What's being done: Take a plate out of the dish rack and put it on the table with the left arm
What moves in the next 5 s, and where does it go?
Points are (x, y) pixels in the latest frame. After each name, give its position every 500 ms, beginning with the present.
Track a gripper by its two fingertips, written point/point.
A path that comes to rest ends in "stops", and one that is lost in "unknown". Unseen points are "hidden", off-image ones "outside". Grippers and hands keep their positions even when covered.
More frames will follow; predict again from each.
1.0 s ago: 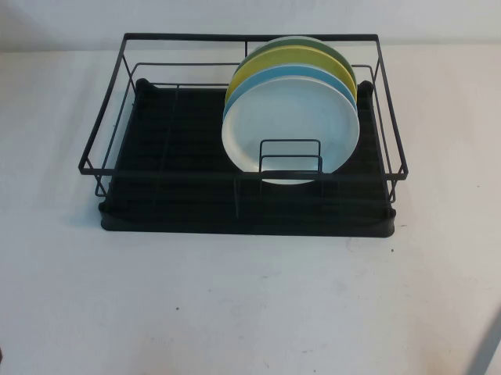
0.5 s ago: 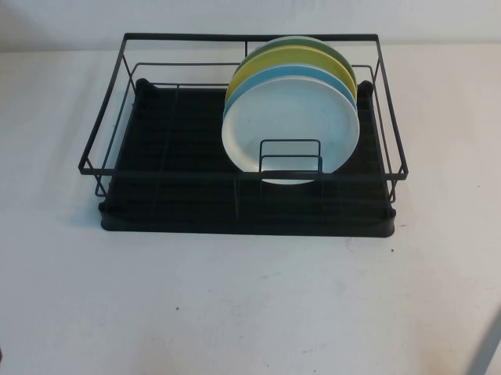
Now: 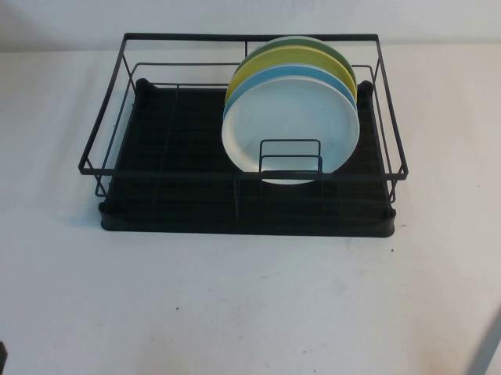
white plate: (290, 130) (290, 130) (290, 130) (290, 130) (290, 130) (290, 130) (290, 130) (293, 99) (295, 61) (298, 23) (268, 153)
robot's left gripper: outside outside outside (43, 208)/(43, 208) (192, 92)/(200, 112) (270, 71)/(282, 113) (279, 72)/(292, 107) (281, 82)/(289, 100) (284, 61)/(286, 67) outside (176, 101)/(180, 103)

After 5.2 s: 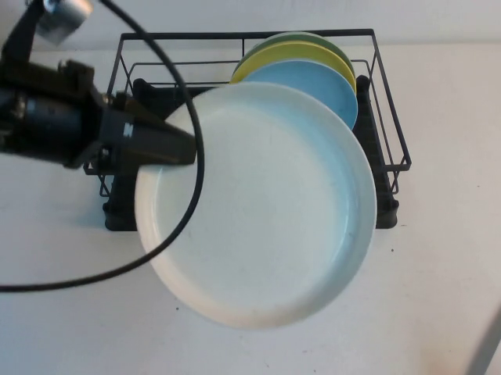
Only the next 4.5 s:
white plate: (255, 205) (261, 282) (249, 292) (247, 295) stops
robot's left gripper: (188, 156)/(191, 157) (189, 255)/(192, 254) (191, 277)/(197, 275) (180, 254)/(201, 252) (143, 198)/(144, 199) (123, 240)/(124, 241) (106, 231)/(107, 232) outside outside outside

